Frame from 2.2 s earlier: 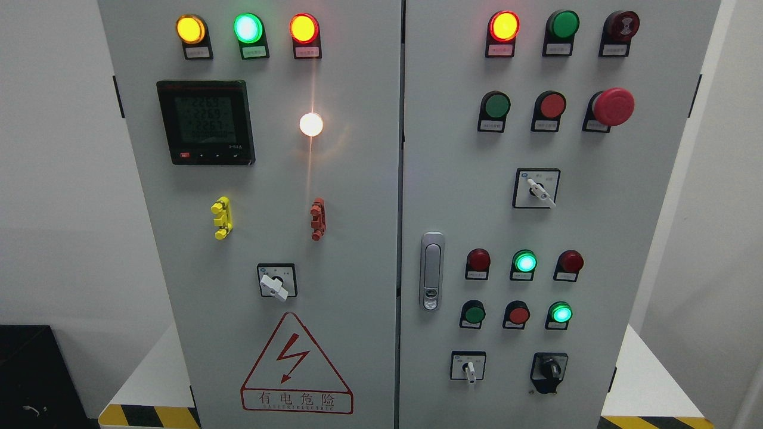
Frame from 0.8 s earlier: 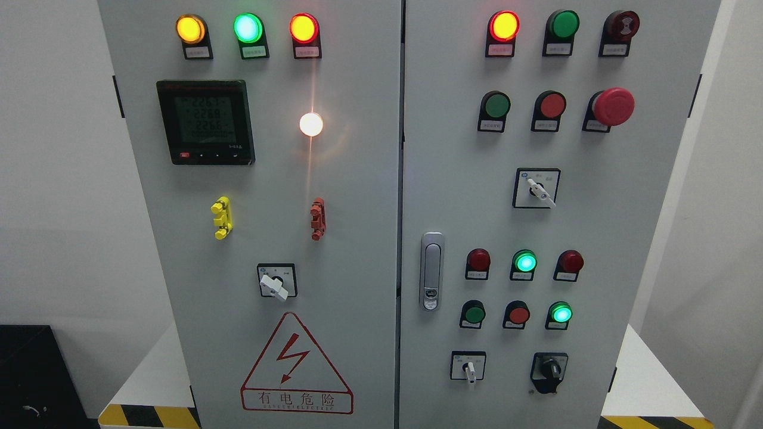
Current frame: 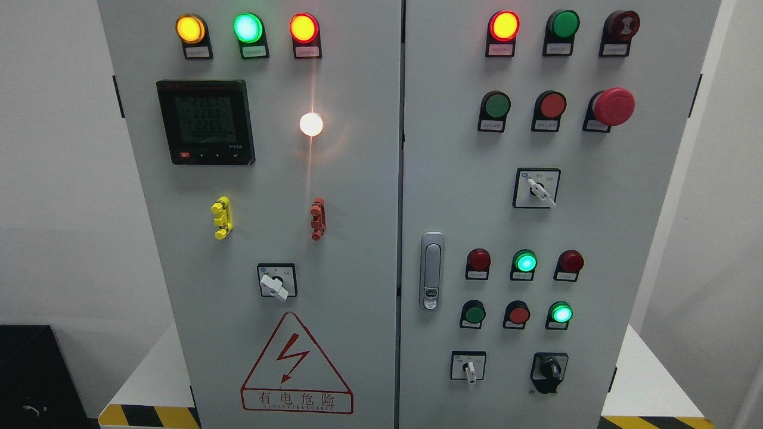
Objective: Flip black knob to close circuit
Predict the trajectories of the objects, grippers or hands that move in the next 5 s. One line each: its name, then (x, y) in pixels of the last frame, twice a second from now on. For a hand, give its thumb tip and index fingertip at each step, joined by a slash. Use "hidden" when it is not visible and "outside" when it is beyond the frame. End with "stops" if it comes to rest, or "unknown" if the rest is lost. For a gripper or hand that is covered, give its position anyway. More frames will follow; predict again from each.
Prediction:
robot hand: outside outside outside outside outside outside outside (524, 414)/(572, 408) (529, 401)/(576, 397) (533, 387)/(580, 385) (537, 380)/(584, 378)

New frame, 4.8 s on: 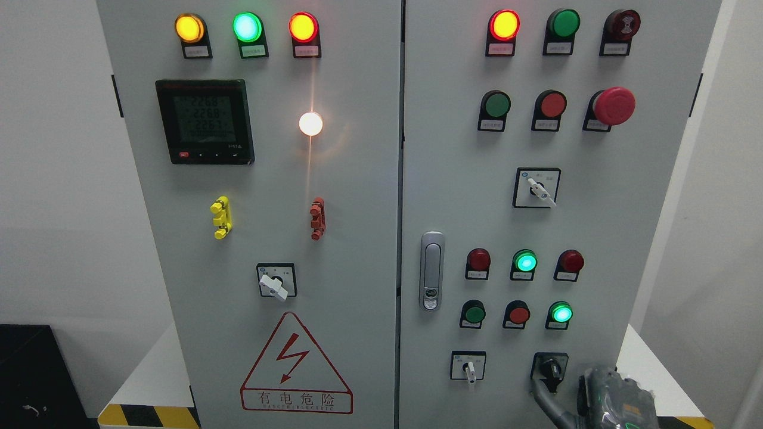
robot hand: (536, 379)/(583, 378) (537, 381)/(586, 379) (539, 383)/(588, 380) (541, 384)/(591, 380) (546, 385)/(595, 381) (551, 388)/(600, 381) (557, 390)/(604, 381) (559, 389)/(606, 380) (559, 389)/(606, 380) (554, 386)/(602, 379) (544, 382)/(593, 378)

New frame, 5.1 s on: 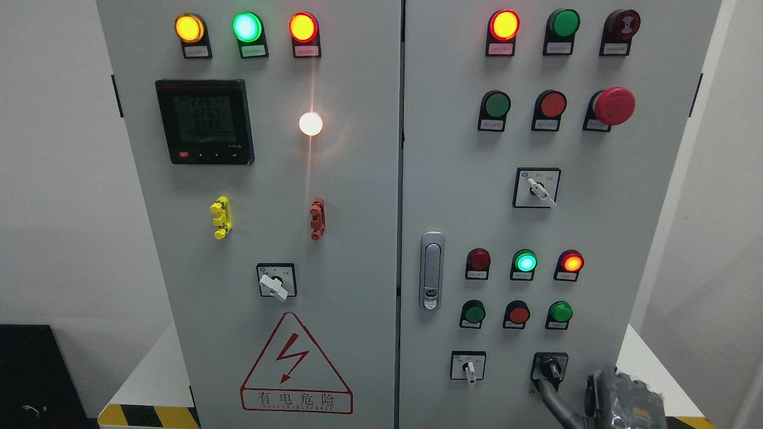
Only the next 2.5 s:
robot hand: (541, 381)/(590, 378) (544, 390)/(592, 388) (545, 409)/(590, 406) (546, 425)/(588, 422) outside outside

